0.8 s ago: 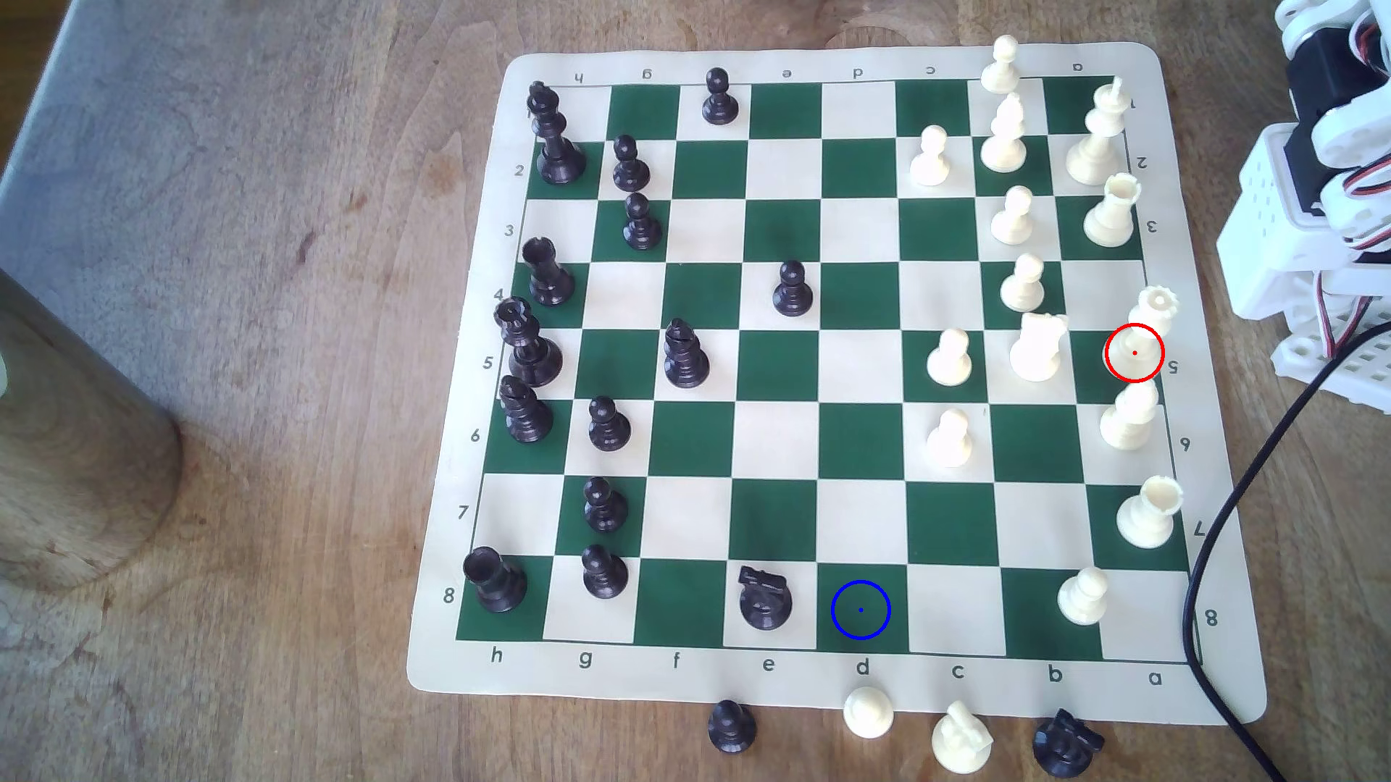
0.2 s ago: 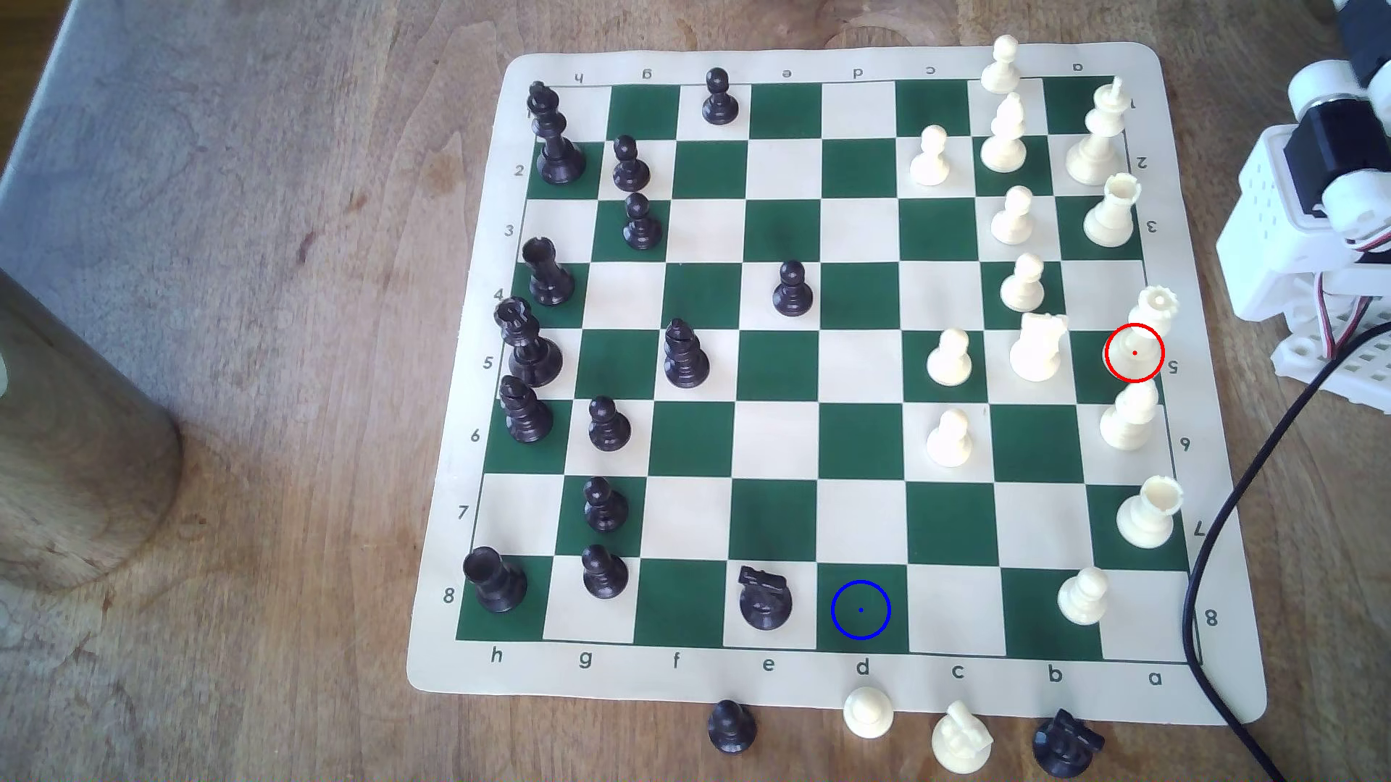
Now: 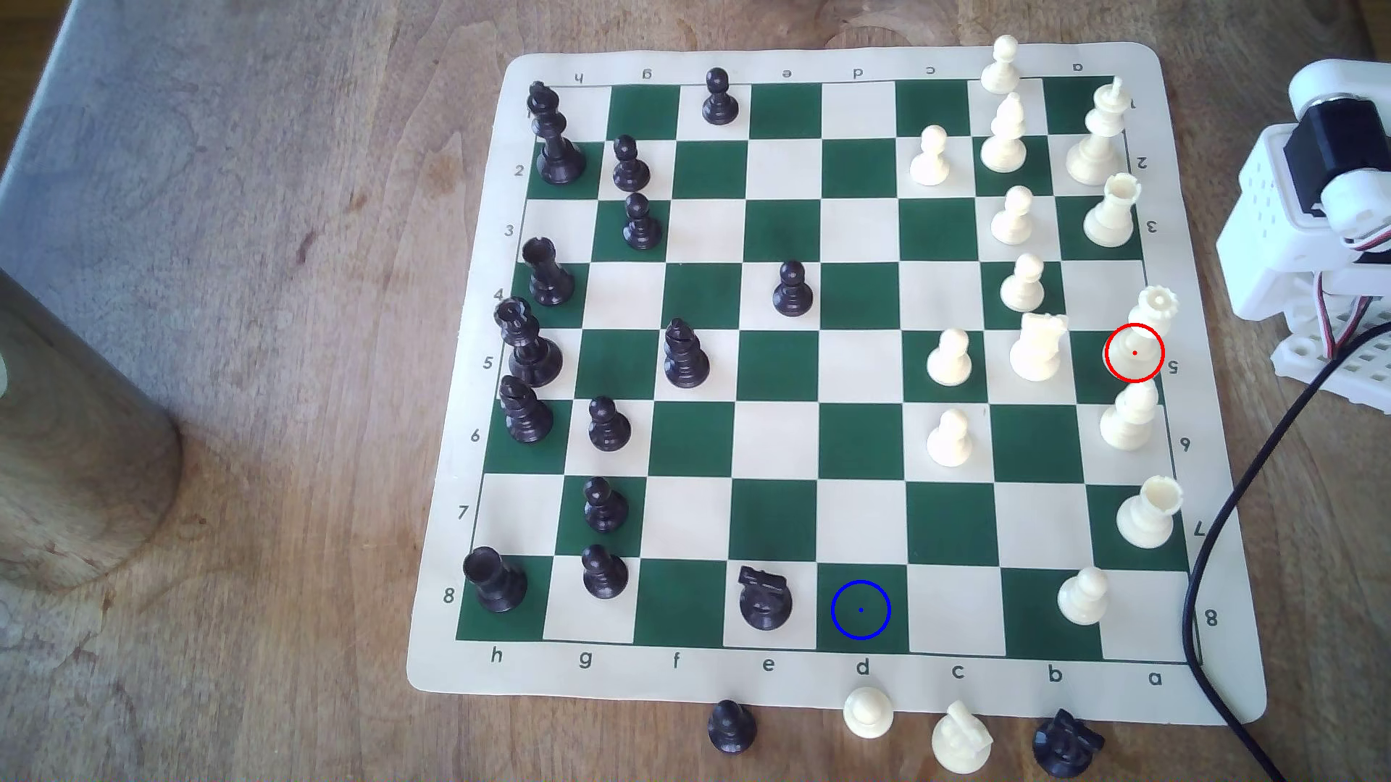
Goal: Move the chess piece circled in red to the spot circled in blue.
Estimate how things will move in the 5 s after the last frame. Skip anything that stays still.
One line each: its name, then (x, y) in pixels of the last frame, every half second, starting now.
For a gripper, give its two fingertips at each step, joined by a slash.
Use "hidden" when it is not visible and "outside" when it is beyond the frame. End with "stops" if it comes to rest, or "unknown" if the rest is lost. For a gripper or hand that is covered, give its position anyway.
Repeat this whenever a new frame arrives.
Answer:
white chess queen: (1141, 335) (1141, 335) (1141, 335) (1141, 335) (1141, 335) (1141, 335) (1141, 335) (1141, 335) (1146, 315) (1103, 311) (997, 370)
gripper: outside outside (1144, 38)/(1141, 9) (1146, 210)/(1142, 169) (1183, 283)/(1181, 234) (1159, 292)/(1160, 238) (1147, 323)/(1147, 282) (1139, 335)/(1140, 301) (1152, 339)/(1151, 324) (1117, 285)/(1116, 270) (1012, 356)/(1011, 340)

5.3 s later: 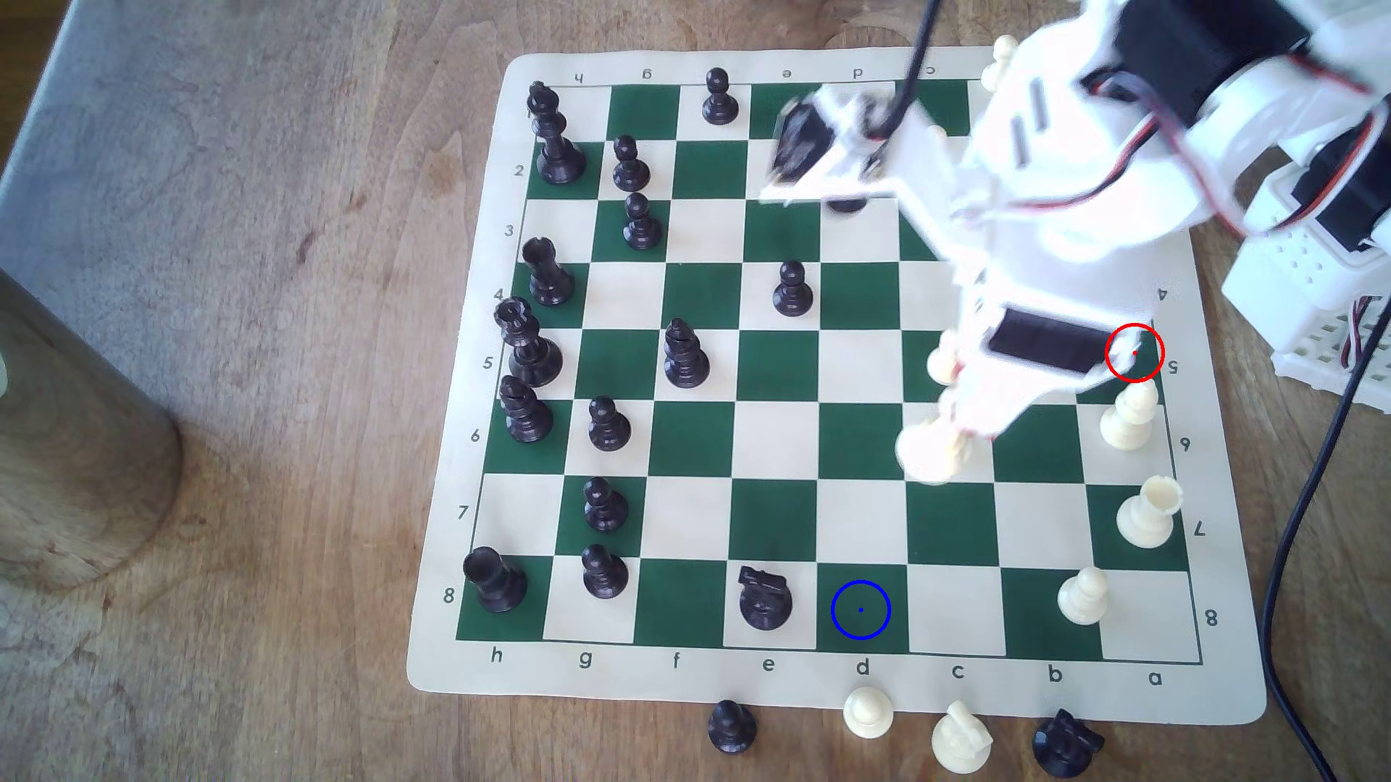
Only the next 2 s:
white chess queen: (943, 432) (865, 513) (863, 569) (863, 600) (863, 600)
gripper: (962, 430)/(960, 413) (882, 515)/(880, 497) (855, 576)/(853, 558) (877, 601)/(875, 583) (879, 604)/(876, 586)

